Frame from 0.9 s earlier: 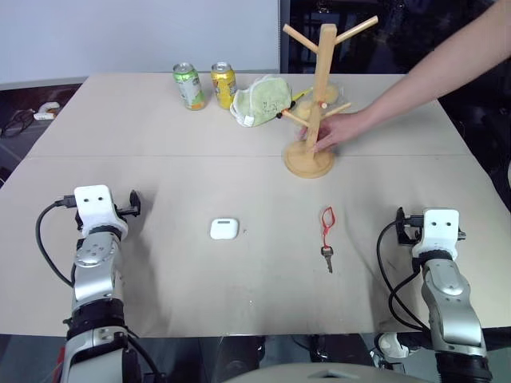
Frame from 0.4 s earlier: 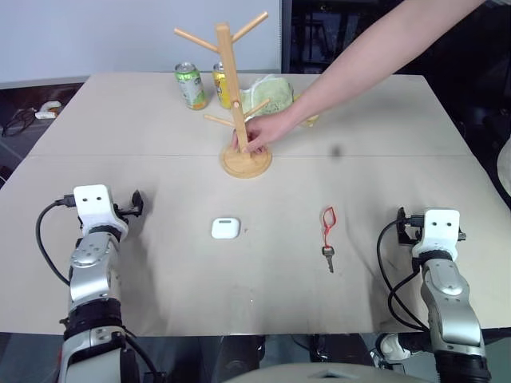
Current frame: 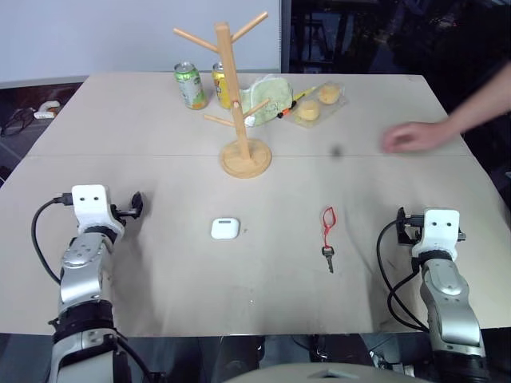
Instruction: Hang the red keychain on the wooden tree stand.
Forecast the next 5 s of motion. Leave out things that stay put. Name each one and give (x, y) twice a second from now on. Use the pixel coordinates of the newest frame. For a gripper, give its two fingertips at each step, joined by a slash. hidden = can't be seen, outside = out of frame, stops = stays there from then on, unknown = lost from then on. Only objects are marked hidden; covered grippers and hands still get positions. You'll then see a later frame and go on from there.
wooden tree stand: (237, 106) (236, 104) (243, 102) (248, 101) (250, 100) (252, 100) (252, 100) (253, 100) (251, 100) (248, 100) (245, 100)
white earbud case: (224, 228) (224, 228) (229, 226) (233, 228) (205, 185) (154, 143) (122, 160) hidden hidden hidden hidden
left gripper: (138, 192)/(86, 192) (189, 200)/(161, 181) (218, 232)/(210, 200) (232, 241)/(230, 215) (210, 196)/(200, 179) (165, 151)/(143, 145) (138, 160)/(108, 160) (189, 165)/(163, 147) (249, 195)/(243, 156) (264, 211)/(264, 166) (266, 221)/(267, 174)
right gripper: (401, 207)/(449, 212) (362, 199)/(395, 187) (333, 239)/(348, 205) (323, 254)/(332, 212) (313, 245)/(323, 201) (301, 233)/(312, 186) (302, 223)/(316, 183) (313, 231)/(331, 195) (325, 234)/(351, 218) (325, 231)/(346, 223) (329, 226)/(333, 224)

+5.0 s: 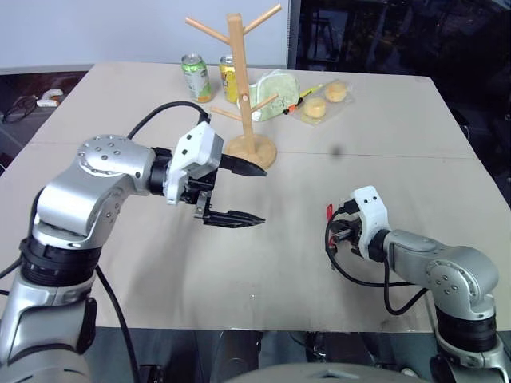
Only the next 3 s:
red keychain with key: (331, 236) (318, 196) (285, 112) (259, 105) (251, 110) (252, 114) (248, 120)
left gripper: (266, 221)/(267, 174) (249, 196)/(242, 158) (213, 136)/(193, 118) (203, 119)/(180, 104) (207, 118)/(183, 102) (207, 115)/(183, 99) (208, 114)/(184, 98)
right gripper: (329, 226)/(333, 224) (317, 191)/(320, 188) (288, 116)/(292, 112) (263, 106)/(267, 102) (253, 112)/(256, 108) (253, 121)/(259, 107) (252, 136)/(264, 106)

